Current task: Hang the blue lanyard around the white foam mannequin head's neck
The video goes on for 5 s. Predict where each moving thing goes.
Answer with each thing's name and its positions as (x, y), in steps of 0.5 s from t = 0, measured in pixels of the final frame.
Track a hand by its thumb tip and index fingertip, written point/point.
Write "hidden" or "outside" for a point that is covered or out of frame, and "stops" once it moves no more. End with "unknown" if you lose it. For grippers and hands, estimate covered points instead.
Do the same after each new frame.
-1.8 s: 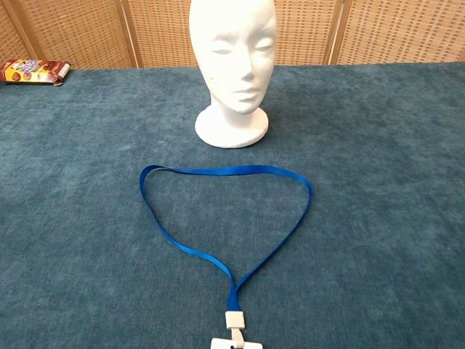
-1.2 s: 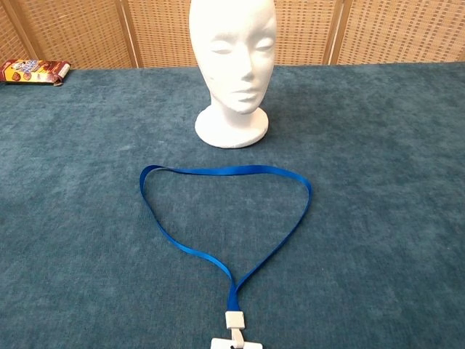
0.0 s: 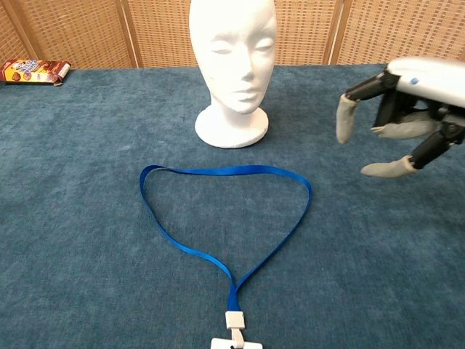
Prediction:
right robot hand: (363, 171)/(342, 141) (335, 181)/(314, 164) (321, 190)/(305, 178) (309, 200)/(297, 192) (307, 205)/(294, 197) (309, 210)/(296, 202) (312, 210)/(298, 201) (312, 212)/(297, 203) (311, 213)/(298, 205) (308, 213)/(300, 207) (305, 213)/(300, 210)

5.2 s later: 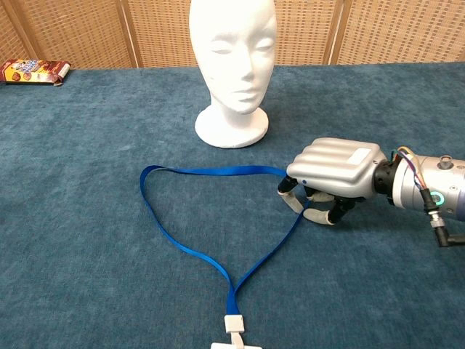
left robot hand: outside outside outside (29, 168)/(53, 140) (72, 181)/(89, 164) (96, 196)/(116, 182) (115, 199)/(128, 189) (131, 203)/(140, 195) (142, 213)/(147, 202) (149, 215)/(152, 204) (153, 214)/(156, 204)
right robot hand: (305, 214)/(301, 211) (305, 208)/(301, 205) (304, 208)/(300, 206) (303, 207)/(299, 204) (307, 207)/(302, 204) (307, 209)/(303, 207) (308, 209)/(304, 207) (310, 209)/(306, 207) (313, 209)/(309, 206) stops

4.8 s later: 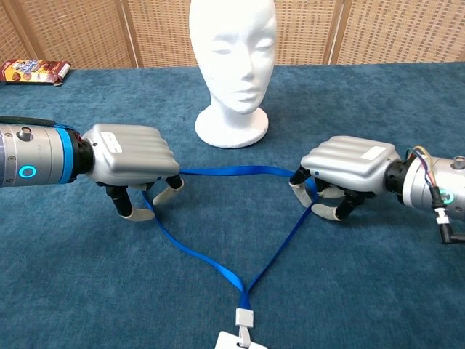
blue lanyard with badge: (235, 245) (236, 245) (237, 245) (236, 245) (232, 245) (228, 241) (230, 205) (228, 108) (218, 59) (217, 43) (220, 37)
left robot hand: (153, 214)/(155, 203) (153, 214)/(157, 205) (154, 214)/(159, 208) (155, 213)/(158, 208) (152, 207)/(153, 201) (147, 183)/(148, 176) (134, 116)/(135, 111) outside outside outside outside
right robot hand: (313, 208)/(310, 206) (313, 208)/(310, 205) (313, 207)/(310, 205) (313, 208)/(310, 205) (309, 205)/(305, 201) (302, 181)/(298, 177) (306, 118)/(301, 113) outside outside outside outside

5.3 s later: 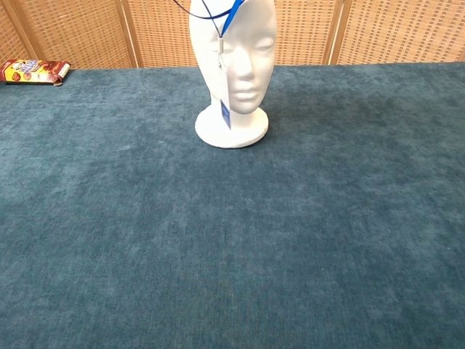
blue lanyard with badge: (220, 35) (214, 38) (211, 33) (222, 36) (233, 45) (238, 51) (238, 42) (239, 33) (240, 41) (238, 48) (231, 52)

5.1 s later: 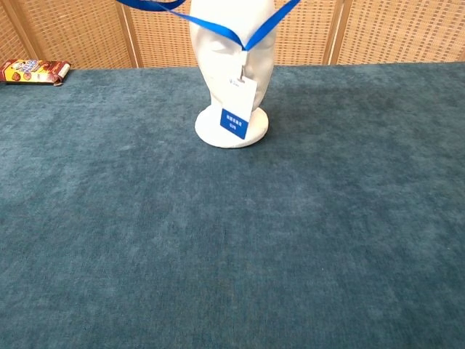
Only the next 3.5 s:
blue lanyard with badge: (230, 52) (236, 66) (241, 104) (252, 142) (259, 155) stops
left robot hand: outside (115, 7)/(119, 0) (118, 10)/(124, 0) (109, 8)/(115, 0) (75, 8)/(82, 0) outside outside outside

